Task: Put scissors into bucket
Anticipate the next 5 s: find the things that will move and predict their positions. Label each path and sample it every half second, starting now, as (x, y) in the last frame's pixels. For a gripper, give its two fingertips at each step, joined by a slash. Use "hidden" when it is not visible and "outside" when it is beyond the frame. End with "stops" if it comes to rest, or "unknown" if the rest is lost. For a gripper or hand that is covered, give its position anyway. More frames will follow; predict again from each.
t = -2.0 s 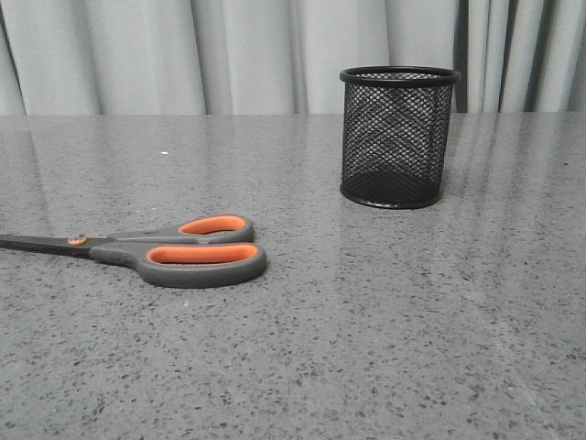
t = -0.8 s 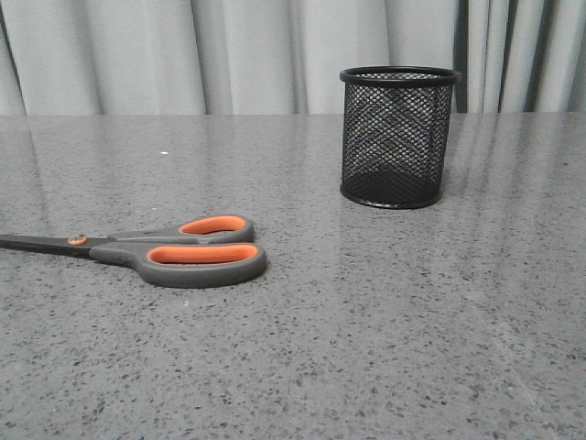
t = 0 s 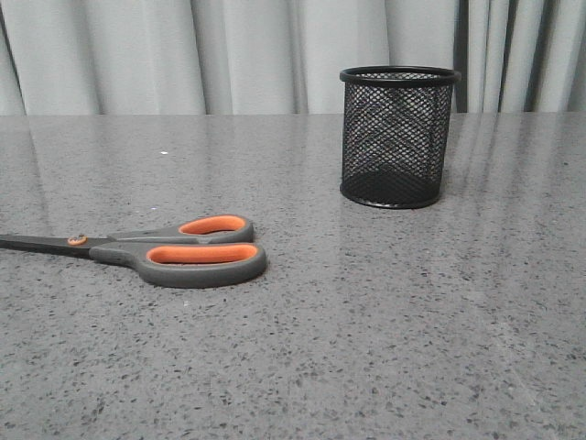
grey and orange scissors: (151, 250) (151, 250) (151, 250) (151, 250) (151, 250) (151, 250) (151, 250) (151, 250) (150, 248) (143, 239) (136, 229)
robot's left gripper: outside outside outside outside outside outside (58, 198)/outside (102, 209)/(56, 240) (109, 230)/(62, 261) (121, 235)/(82, 261) (86, 216)/(65, 229)

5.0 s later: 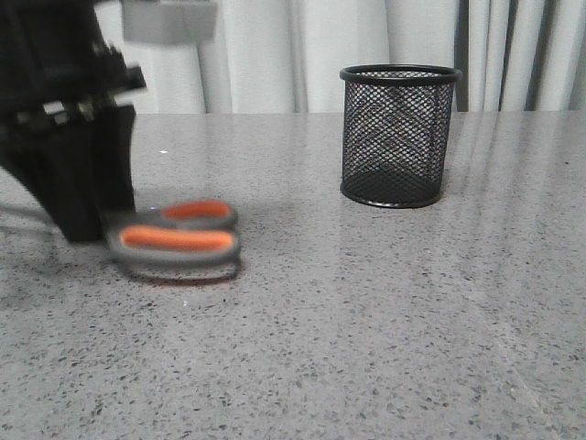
grey and orange scissors: (136, 229) hidden hidden hidden hidden hidden hidden hidden (461, 9) (437, 40) (435, 67)
robot's left gripper: (86, 216)/(65, 229) outside outside outside outside stops

